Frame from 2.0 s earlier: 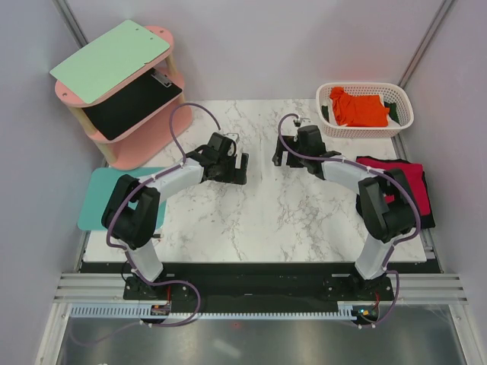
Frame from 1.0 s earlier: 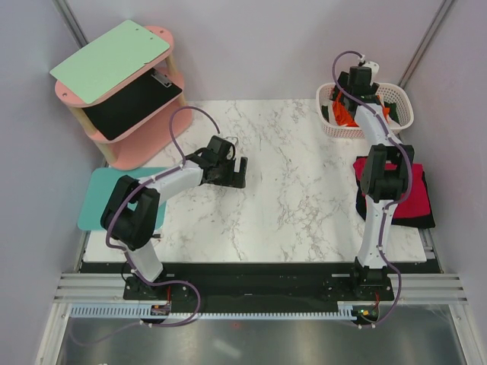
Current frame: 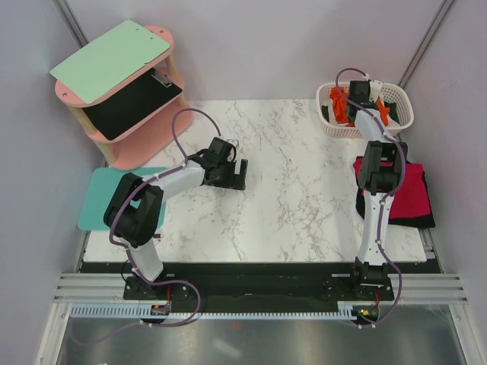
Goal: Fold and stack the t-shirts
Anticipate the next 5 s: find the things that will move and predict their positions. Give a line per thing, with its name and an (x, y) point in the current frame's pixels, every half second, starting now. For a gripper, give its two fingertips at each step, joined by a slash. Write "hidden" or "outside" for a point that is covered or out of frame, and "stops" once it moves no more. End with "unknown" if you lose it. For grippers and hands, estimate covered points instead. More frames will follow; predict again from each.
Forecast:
orange t-shirt: (356, 109) (353, 111) (349, 115) (345, 116) (345, 116) (347, 118) (347, 117) (346, 116) (335, 103) (309, 88) (258, 123)
white laundry basket: (364, 109) (363, 112) (359, 115) stops
robot's left gripper: (222, 184)/(244, 188) (222, 185)/(244, 188) (220, 186)/(242, 189) (218, 186)/(240, 188) (218, 186)/(240, 189) (216, 187)/(239, 190) (216, 188)/(239, 191) (216, 189)/(239, 191) (216, 189)/(239, 192) (200, 181)/(223, 179) (186, 163)/(209, 157)
robot's right gripper: (363, 120)/(363, 120) (360, 118)/(360, 118) (357, 95)/(357, 95) (347, 117)/(362, 122) (340, 79)/(359, 85) (320, 107)/(337, 111) (328, 109)/(330, 110) (330, 109)/(330, 109) (338, 73)/(338, 73) (313, 58)/(313, 58) (259, 105)/(259, 105)

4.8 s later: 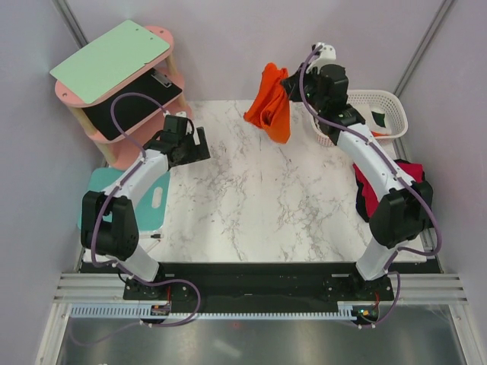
orange t-shirt: (269, 105) (243, 146) (245, 164) (254, 164) (254, 164) (254, 164) (268, 159) (293, 151) (312, 142) (275, 168) (240, 208)
robot's left gripper: (185, 161)/(208, 155) (186, 165)/(209, 159) (190, 166)/(213, 161) (220, 149)/(242, 149) (231, 154)/(243, 154) (237, 150)/(252, 152) (237, 159)/(249, 160) (272, 150)/(272, 150) (313, 92)/(313, 92) (234, 129)/(234, 129) (201, 155)/(201, 155)
robot's right gripper: (283, 81)/(283, 81) (235, 127)/(235, 127) (266, 138)/(280, 143) (266, 119)/(280, 122) (277, 109)/(292, 113) (285, 110)/(300, 115) (286, 110)/(300, 115) (303, 110)/(317, 117) (350, 111)/(365, 125) (347, 112)/(361, 125) (284, 128)/(304, 131)

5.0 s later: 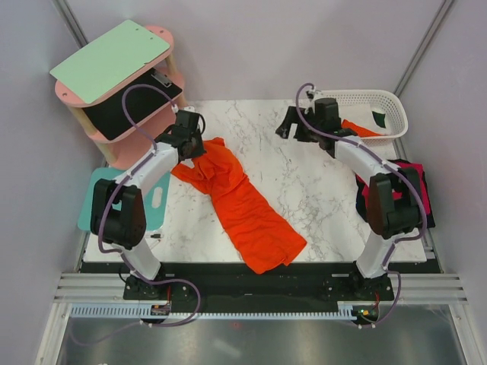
orange t-shirt: (240, 208) (240, 208) (240, 208) (240, 206) (254, 184) (277, 173) (283, 172) (283, 172) (283, 170) (277, 167) (274, 165)
robot's left gripper: (199, 152)/(199, 152) (184, 146)/(208, 141) (183, 158)/(206, 153) (179, 160)/(202, 154) (180, 162)/(203, 155) (207, 169)/(230, 167) (245, 197)/(265, 200) (266, 205)/(268, 206) (253, 172)/(253, 172) (229, 134)/(229, 134) (220, 133)/(220, 133)
robot's right gripper: (279, 131)/(299, 133) (248, 195)/(267, 186) (237, 238)/(253, 223) (245, 237)/(245, 237) (295, 161)/(295, 161) (305, 136)/(331, 135) (305, 144)/(332, 143) (307, 147)/(333, 146) (305, 170)/(330, 168) (295, 164)/(317, 162) (307, 160)/(307, 160)

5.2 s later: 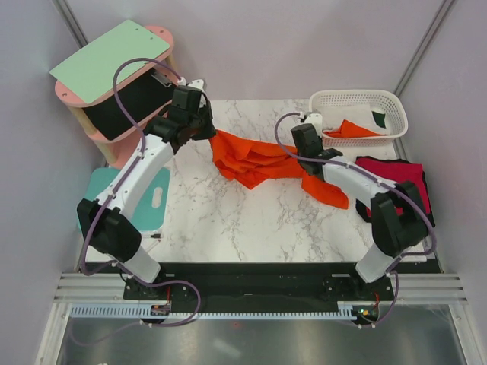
orange t-shirt: (272, 164) (256, 179) (254, 180) (254, 180) (254, 180) (254, 181) (254, 181) (255, 181) (243, 186) (234, 189) (239, 189)
robot's left gripper: (214, 131)/(214, 131) (197, 134)/(197, 134) (198, 138)/(198, 138) (199, 140)/(199, 140) (198, 140)/(198, 140) (200, 143)/(200, 143) (198, 142)/(198, 142) (176, 144)/(176, 144) (144, 139)/(144, 139) (196, 138)/(196, 138) (187, 142)/(187, 142)
robot's right gripper: (309, 153)/(309, 153) (296, 178)/(314, 175) (282, 189)/(297, 186) (276, 201)/(289, 197) (276, 201)/(289, 198) (277, 197)/(289, 194) (286, 195)/(286, 195) (305, 168)/(305, 168) (322, 162)/(322, 162) (308, 152)/(308, 152) (302, 139)/(325, 141)

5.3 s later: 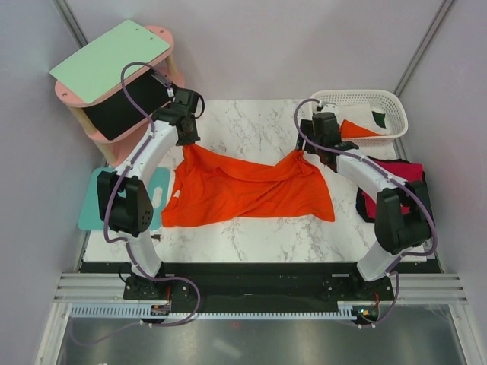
robot's left gripper: (188, 143)/(188, 143) (188, 143)/(188, 143) (188, 143)/(188, 143) (189, 143)/(189, 143) (190, 144)/(190, 144) (192, 142)/(192, 142) (182, 146)/(206, 142) (186, 143)/(207, 139) (191, 138)/(208, 135) (193, 140)/(209, 136) (199, 146)/(199, 146)
robot's right gripper: (300, 142)/(319, 144) (300, 167)/(312, 169) (299, 173)/(309, 175) (305, 173)/(314, 174) (303, 168)/(306, 169) (304, 156)/(304, 156) (304, 152)/(304, 152) (302, 154)/(302, 154) stops

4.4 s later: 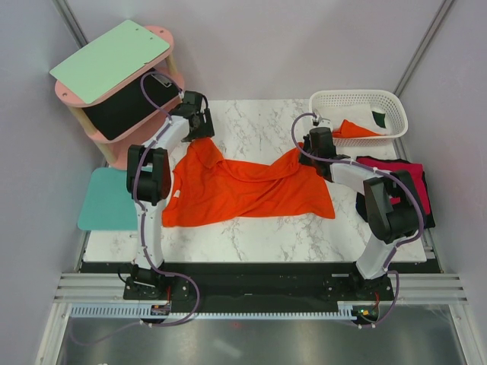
orange t-shirt: (242, 188) (242, 188) (243, 187) (248, 182) (246, 190) (241, 200) (245, 209) (246, 201) (247, 202) (247, 205) (247, 209)
robot's left gripper: (192, 140)/(210, 136) (200, 143)/(200, 143) (191, 131)/(191, 131) (175, 133)/(175, 133) (119, 159)/(119, 159) (109, 114)/(109, 114) (196, 109)/(196, 109) (193, 117)/(193, 117) (183, 137)/(183, 137) (177, 155)/(177, 155) (173, 181)/(173, 181)
robot's right gripper: (300, 155)/(300, 155) (301, 156)/(301, 156) (305, 142)/(305, 142) (321, 133)/(321, 133) (361, 146)/(361, 146) (387, 126)/(387, 126) (308, 139)/(308, 139) (310, 137)/(310, 137) (313, 138)/(313, 138) (322, 148)/(322, 148) (322, 163)/(322, 163)

